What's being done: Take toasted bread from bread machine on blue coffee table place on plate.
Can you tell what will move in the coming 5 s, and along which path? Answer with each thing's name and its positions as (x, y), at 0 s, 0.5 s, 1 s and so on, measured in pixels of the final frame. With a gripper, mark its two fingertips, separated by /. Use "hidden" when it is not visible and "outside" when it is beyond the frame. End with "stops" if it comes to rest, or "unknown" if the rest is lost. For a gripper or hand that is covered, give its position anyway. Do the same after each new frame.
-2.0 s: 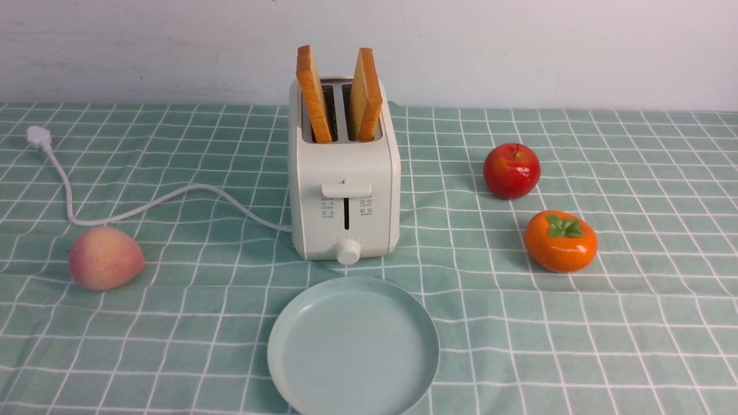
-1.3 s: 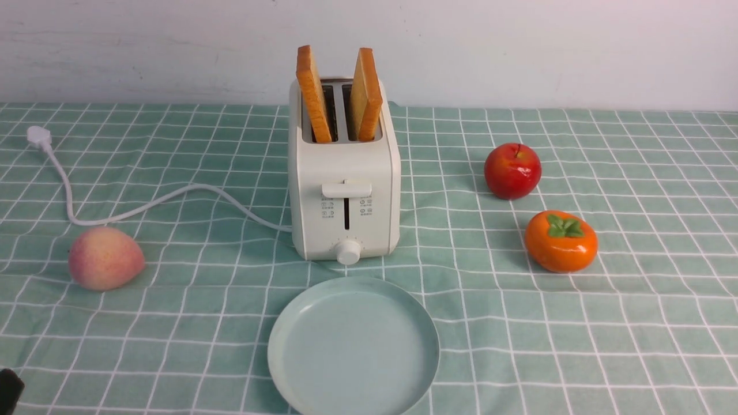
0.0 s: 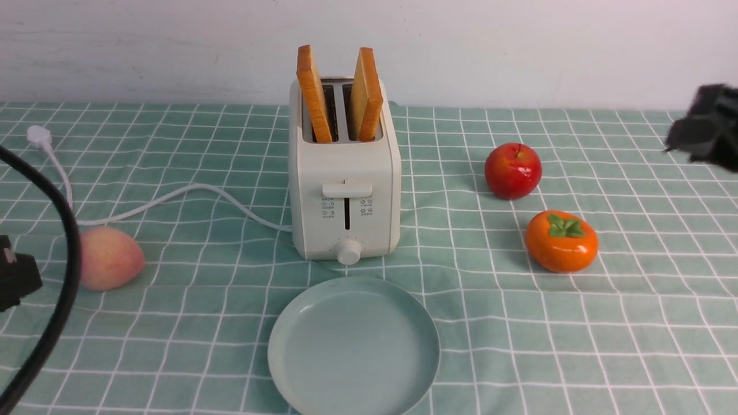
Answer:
toasted bread slice: (366, 104) (366, 104) (367, 99) (397, 74) (491, 90) (352, 300) (344, 339) (355, 349) stops
robot's left gripper: (5, 285)/(31, 275) (53, 303)/(80, 294) (56, 304)/(85, 296) (56, 305)/(86, 296) (69, 309)/(98, 299) (75, 311)/(106, 299) (81, 315)/(111, 303) (183, 268)/(207, 256) (223, 61)/(266, 50) (267, 47)/(316, 35) (289, 80)/(318, 72)
robot's right gripper: (661, 138)/(686, 148) (421, 90)/(453, 95) (358, 94)/(388, 97) (399, 3)/(407, 5) (531, 43)/(539, 43) (384, 264)/(390, 268) (362, 317)/(379, 320) (439, 240)/(476, 226) (553, 229)/(589, 218) (560, 244)/(595, 232) (562, 249)/(596, 237)

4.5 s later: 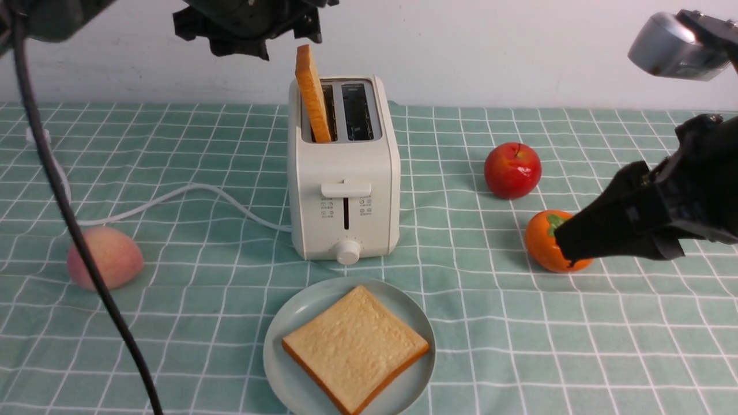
toasted bread slice: (315, 103) (310, 102) (253, 26) (347, 207) (396, 329) (389, 352) stops
robot's left gripper: (267, 47)/(316, 35) (289, 80)/(318, 72) outside (333, 226)/(340, 226) (363, 308)/(374, 301) (275, 278)/(328, 267) (232, 213)/(239, 212) (179, 400)/(179, 400) outside outside outside
robot's right gripper: (560, 244)/(595, 232) (562, 249)/(596, 237) (568, 253)/(603, 239) (573, 250)/(609, 235) (574, 253)/(610, 238) (574, 240)/(611, 227) (598, 191)/(598, 191) (679, 286)/(679, 286) outside outside outside

